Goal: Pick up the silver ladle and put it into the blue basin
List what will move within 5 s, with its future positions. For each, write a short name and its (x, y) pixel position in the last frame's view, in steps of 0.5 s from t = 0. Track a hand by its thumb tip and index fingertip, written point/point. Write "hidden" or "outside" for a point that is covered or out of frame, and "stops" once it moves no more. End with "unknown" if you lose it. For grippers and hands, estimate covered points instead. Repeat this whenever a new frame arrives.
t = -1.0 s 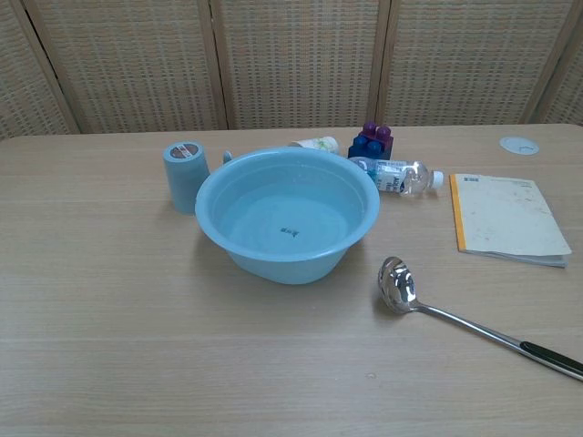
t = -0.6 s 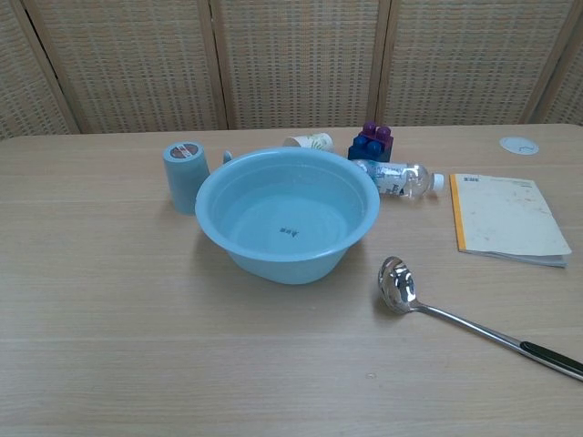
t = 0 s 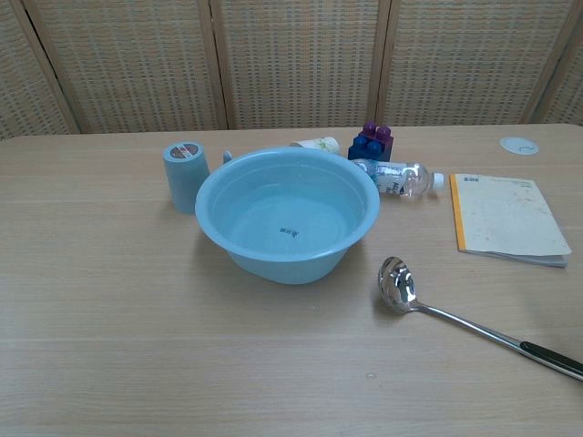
silver ladle with black handle: (479, 326) (479, 326) (479, 326) (480, 321) (483, 310) (483, 310) (483, 310) (483, 310) (483, 310) (481, 311) (476, 314)
five-fingered robot hand: outside (553, 366)/(517, 305) (558, 364)/(533, 310) (563, 359)/(541, 308) (560, 330)/(543, 284) (533, 326)/(524, 292) (533, 327)/(523, 299) (534, 332)/(525, 307) (534, 332)/(525, 312) (536, 325)/(528, 308) (540, 315)/(531, 298)

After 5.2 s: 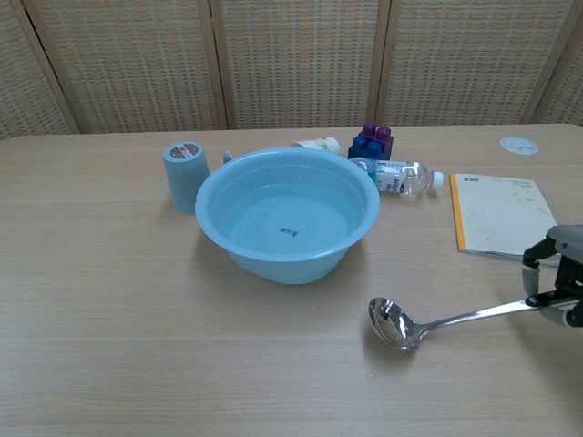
silver ladle with black handle: (474, 316) (483, 263) (451, 187) (367, 132) (311, 144) (313, 166) (317, 191) (312, 204) (311, 218) (322, 208) (329, 170)
five-fingered robot hand: (542, 310)/(532, 294) (565, 249)/(551, 232) (535, 158)/(519, 144) (437, 97)/(424, 86) (369, 109)/(358, 98) (362, 126)/(351, 115) (359, 150)/(348, 140) (353, 168)/(343, 157) (359, 184)/(349, 173) (376, 173)/(367, 160) (385, 135)/(376, 122)

